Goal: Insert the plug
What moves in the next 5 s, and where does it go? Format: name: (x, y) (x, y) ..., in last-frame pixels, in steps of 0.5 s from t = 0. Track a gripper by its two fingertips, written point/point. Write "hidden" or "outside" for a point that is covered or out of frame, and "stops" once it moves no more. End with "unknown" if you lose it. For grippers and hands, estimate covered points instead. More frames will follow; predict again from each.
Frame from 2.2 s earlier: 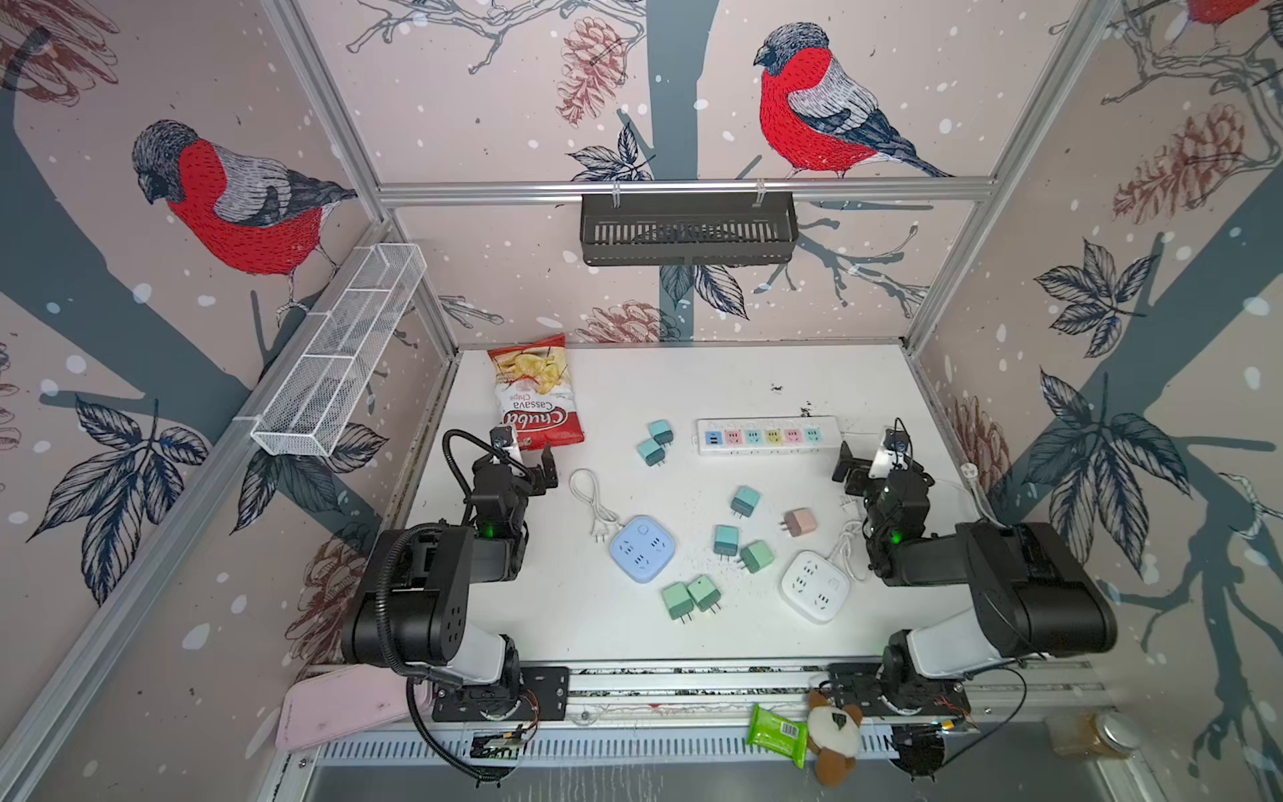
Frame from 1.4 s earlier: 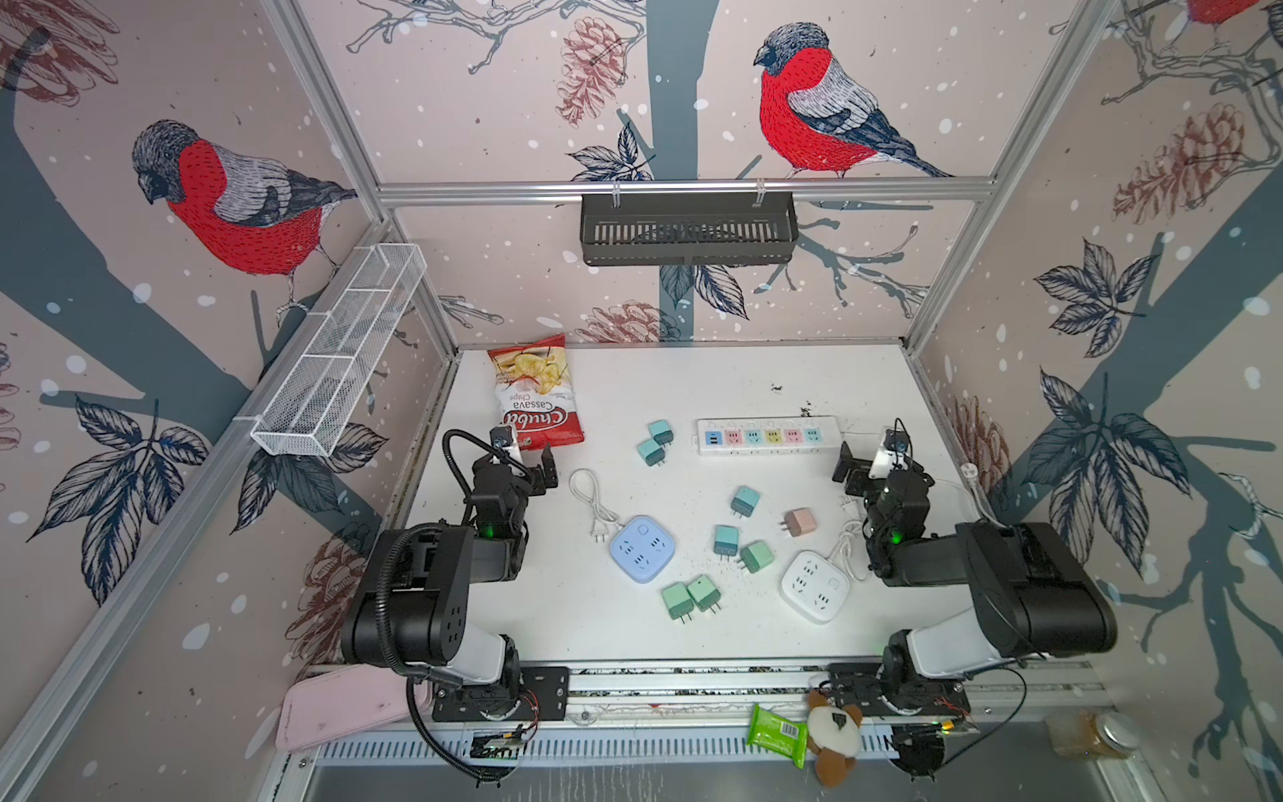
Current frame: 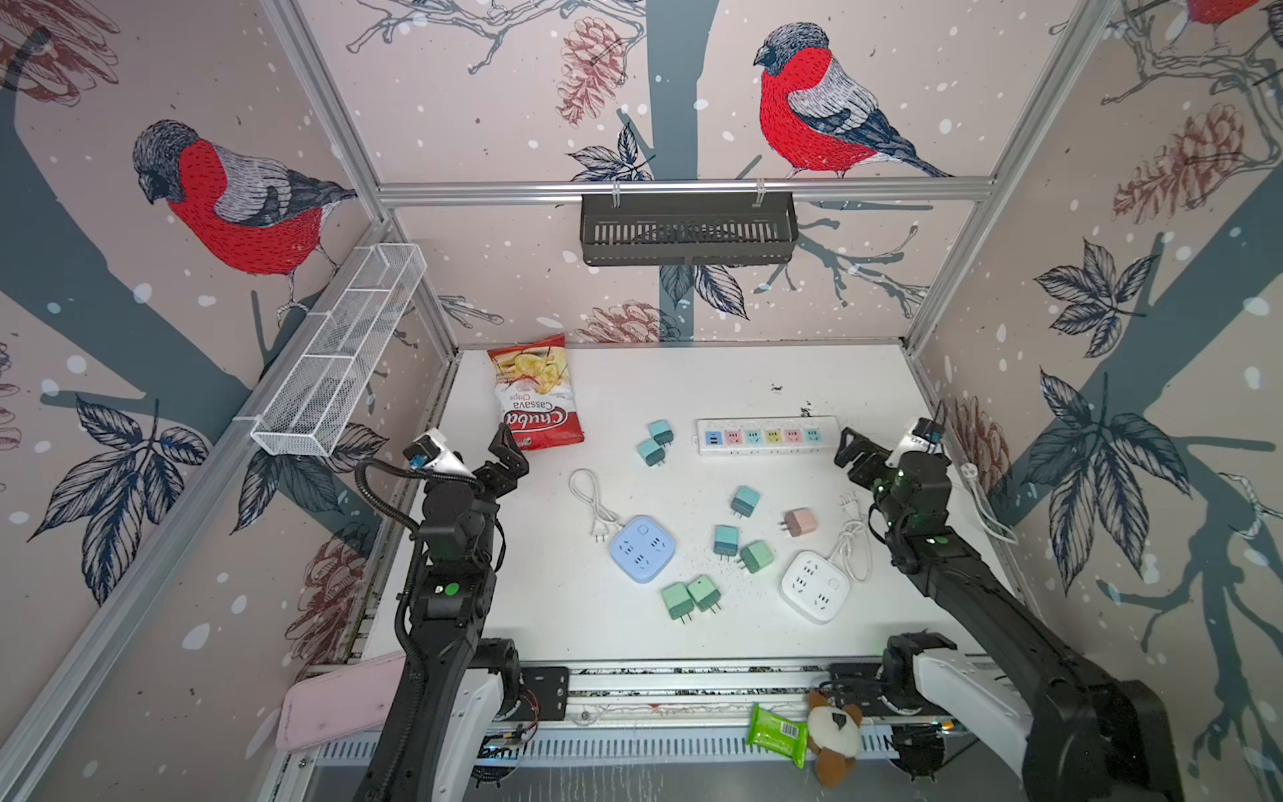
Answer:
robot's left gripper: (459, 452)/(504, 426) (527, 449)/(554, 435) (620, 420)/(653, 415) (676, 411)/(705, 409) (689, 418)/(719, 415) (683, 433)/(715, 429) (685, 436)/(718, 434) (688, 469)/(721, 470) (693, 443)/(728, 443) (691, 443)/(726, 442) (692, 454)/(726, 453)
robot's right gripper: (846, 430)/(889, 452) (831, 410)/(867, 431) (845, 414)/(876, 435) (815, 411)/(842, 429) (798, 410)/(826, 425) (796, 420)/(824, 434) (794, 423)/(823, 436) (770, 451)/(802, 462) (837, 400)/(866, 419) (830, 407)/(854, 426) (816, 429)/(838, 445)

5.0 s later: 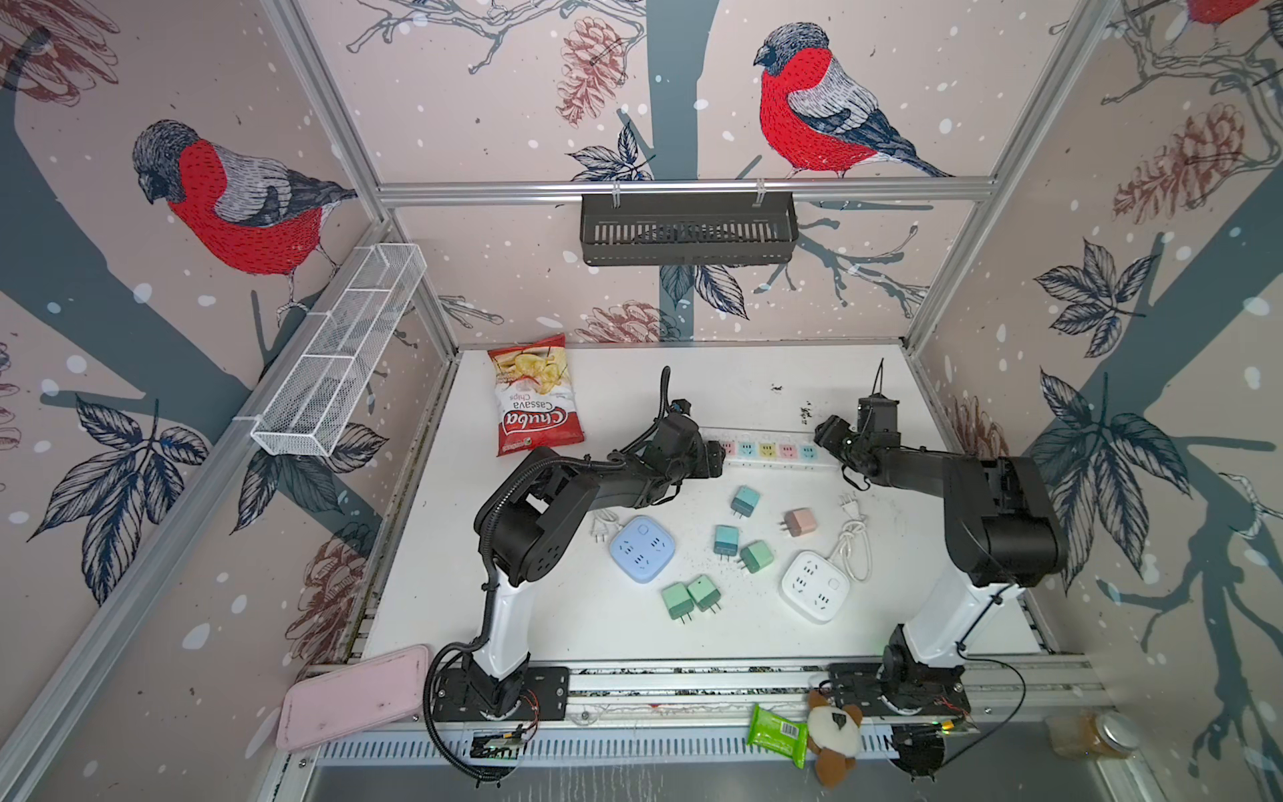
long white power strip: (770, 451) (758, 459) (750, 471) stops
pink plug: (800, 521) (800, 521) (800, 521) (800, 521) hidden hidden hidden hidden hidden (774, 475) (756, 483)
robot's left gripper: (692, 454)/(726, 453) (685, 464)/(719, 464) (676, 474)/(717, 476) (625, 469)/(668, 477) (524, 505)/(572, 494) (524, 495)/(577, 481) (523, 503)/(576, 492) (524, 503)/(577, 492) (525, 503)/(577, 492) (526, 502)/(579, 492) (559, 480)/(608, 486)
robot's right gripper: (816, 428)/(838, 445) (805, 442)/(830, 457) (809, 443)/(839, 460) (807, 475)/(841, 491) (789, 511)/(823, 525) (782, 517)/(817, 530) (769, 508)/(802, 519) (761, 511)/(790, 517) (767, 510)/(786, 514) (760, 470)/(782, 473) (742, 480)/(764, 471)

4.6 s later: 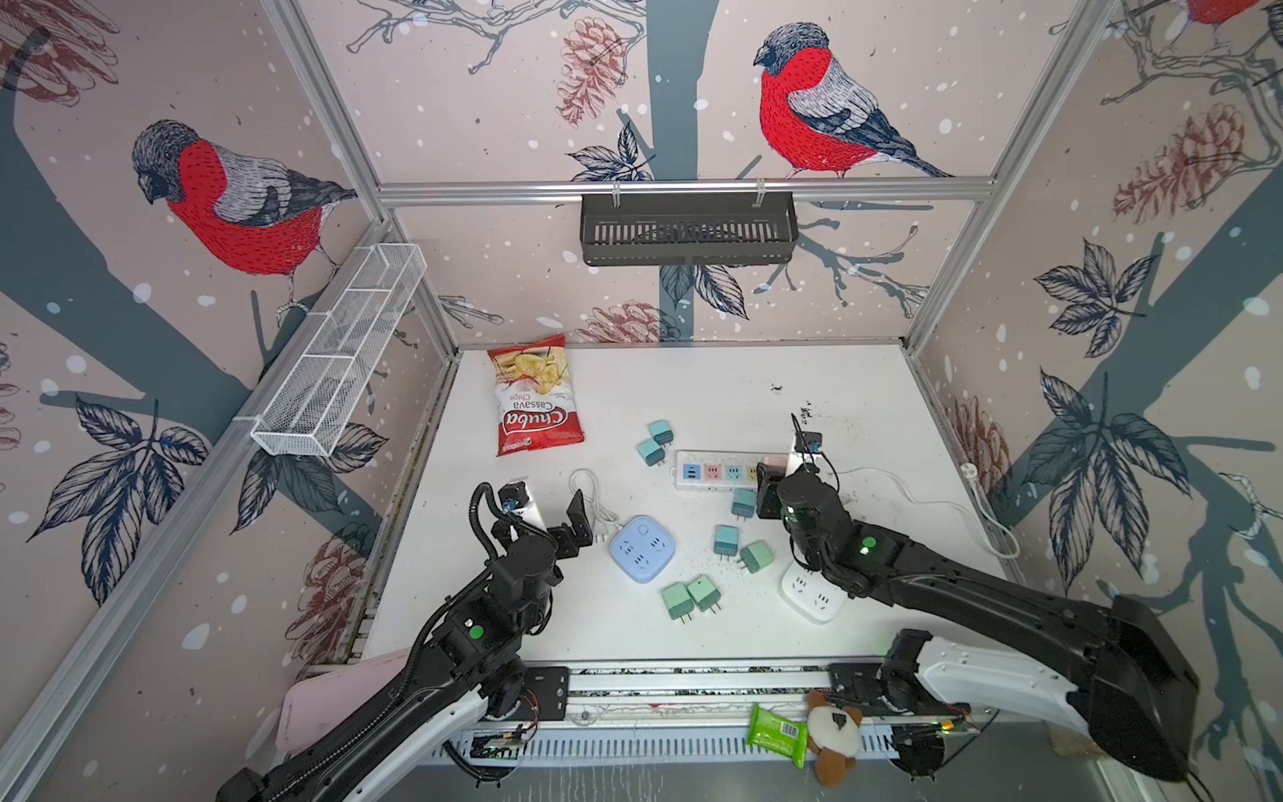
pink plug: (774, 475) (752, 485) (725, 500) (715, 509) (712, 510) (709, 511) (676, 494) (650, 468) (693, 458) (752, 453) (795, 451)
robot's left gripper: (526, 502)/(579, 492) (572, 475)/(619, 486) (641, 470)/(675, 495) (681, 484)/(706, 510) (701, 495)/(718, 514) (709, 501)/(719, 513) (691, 482)/(702, 491) (646, 453)/(658, 460) (691, 473)/(698, 488) (771, 439)/(775, 454) (807, 441)/(810, 454)
robot's right gripper: (759, 466)/(781, 468) (736, 485)/(758, 474) (710, 504)/(730, 486) (698, 517)/(717, 496) (693, 519)/(711, 497) (691, 523)/(709, 501) (697, 528)/(734, 487) (834, 450)/(889, 452) (854, 457)/(900, 477) (872, 460)/(915, 486) (886, 461)/(926, 492)

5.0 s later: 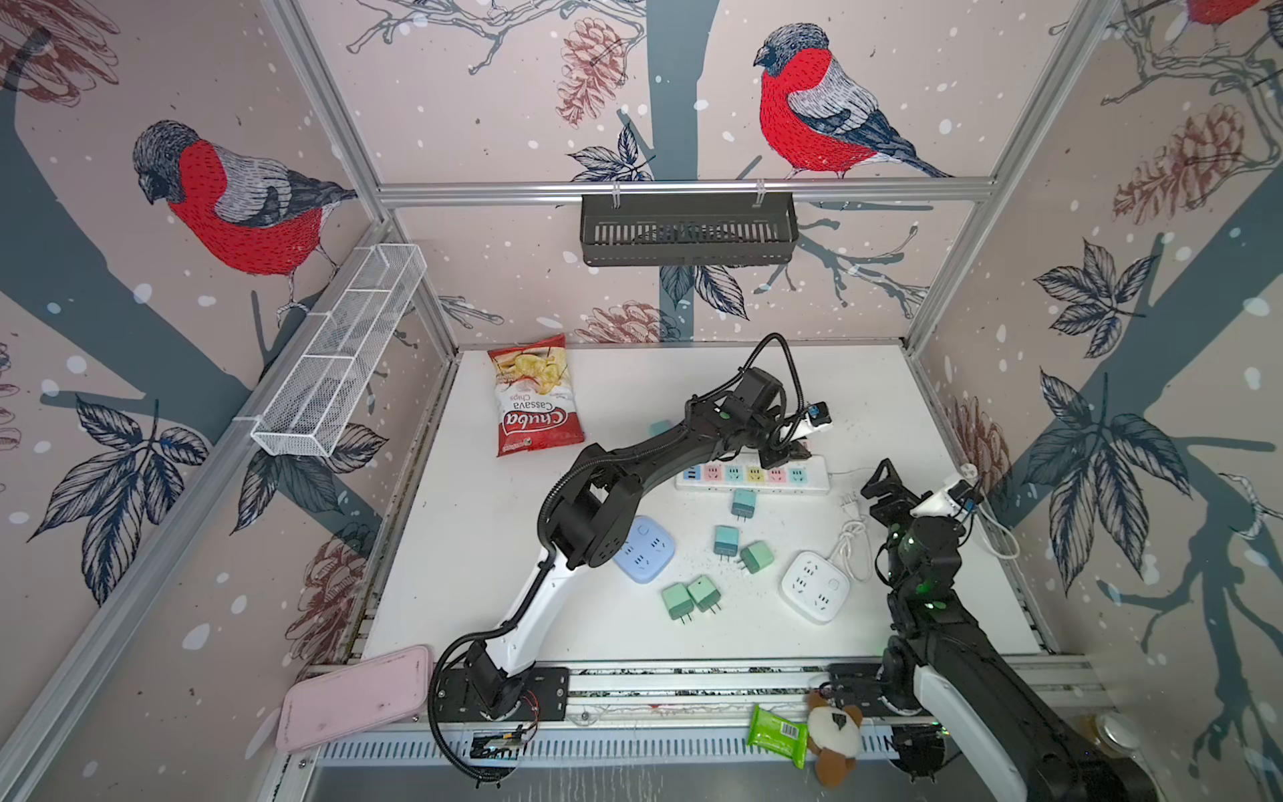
robot's left gripper: (808, 442)/(811, 455) (808, 453)/(810, 465) (810, 457)/(812, 470) (814, 456)/(817, 467) (797, 452)/(802, 463) (783, 455)/(788, 466) (773, 434)/(792, 473) (723, 425)/(750, 475) (585, 473)/(634, 498) (520, 496)/(571, 485) (526, 490)/(576, 477)
robot's right gripper: (886, 461)/(926, 492) (885, 461)/(925, 491) (886, 461)/(925, 491) (886, 461)/(925, 492) (886, 461)/(925, 492) (886, 461)/(925, 492) (886, 461)/(925, 492) (884, 461)/(923, 492) (847, 453)/(888, 473) (743, 465)/(788, 467) (726, 496)/(762, 493)

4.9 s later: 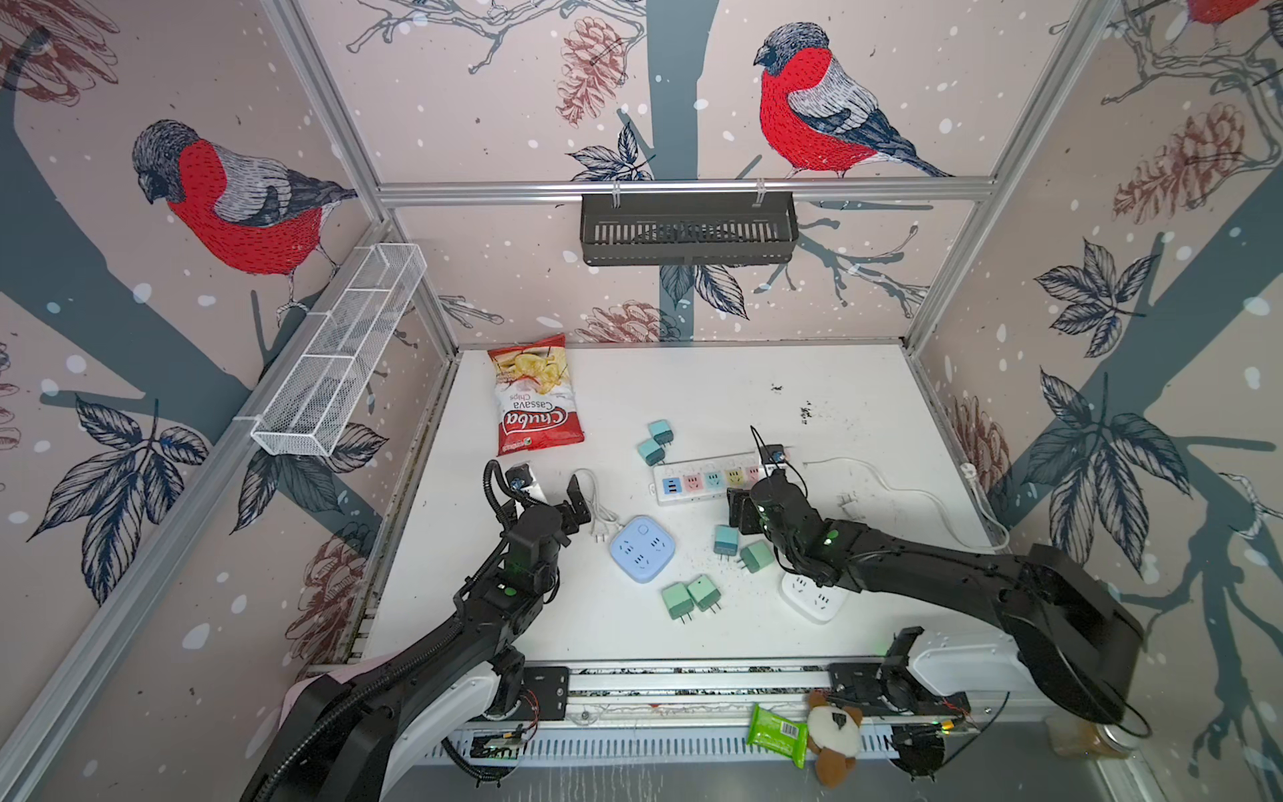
teal plug: hidden hidden hidden hidden hidden (739, 484) (747, 486) (742, 506) (730, 519) (711, 535) (697, 547)
robot's left gripper: (524, 492)/(573, 478) (529, 489)/(578, 476) (529, 489)/(578, 477) (530, 489)/(579, 477) (531, 489)/(580, 477) (532, 489)/(581, 478) (533, 490)/(582, 479) (565, 473)/(606, 478) (635, 497)/(659, 525) (682, 524)/(702, 556) (692, 530)/(708, 553)
robot's right gripper: (728, 491)/(766, 489) (723, 503)/(753, 500) (726, 506)/(754, 504) (727, 505)/(745, 503) (729, 500)/(750, 497) (727, 484)/(749, 479) (730, 484)/(751, 474) (733, 507)/(752, 493) (711, 527)/(729, 509) (689, 546)/(706, 524) (680, 559)/(697, 536)

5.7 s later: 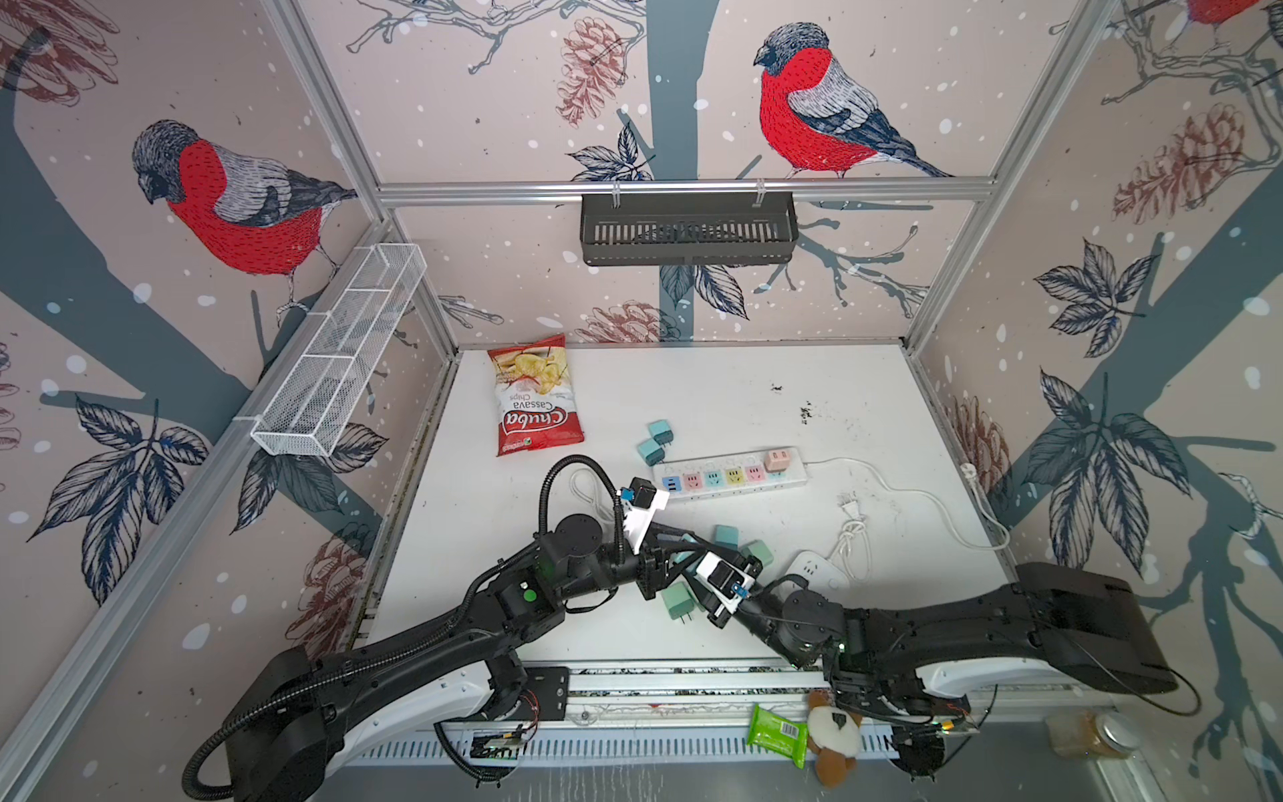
teal plug: (688, 553) (680, 549) (660, 521) (666, 489) (686, 469) (716, 455) (740, 459) (751, 459) stops
robot's left gripper: (695, 538)/(704, 550) (686, 529)/(696, 539) (666, 510)/(677, 522) (667, 485)/(678, 496) (692, 458)/(702, 468) (727, 443)/(735, 453) (750, 449)/(757, 460) (760, 452)/(766, 463) stops
robot's right gripper: (675, 564)/(692, 540) (676, 567)/(707, 528) (769, 487)/(812, 477) (803, 476)/(842, 483) (823, 481)/(863, 493) (831, 478)/(871, 493) (826, 468)/(866, 483) stops

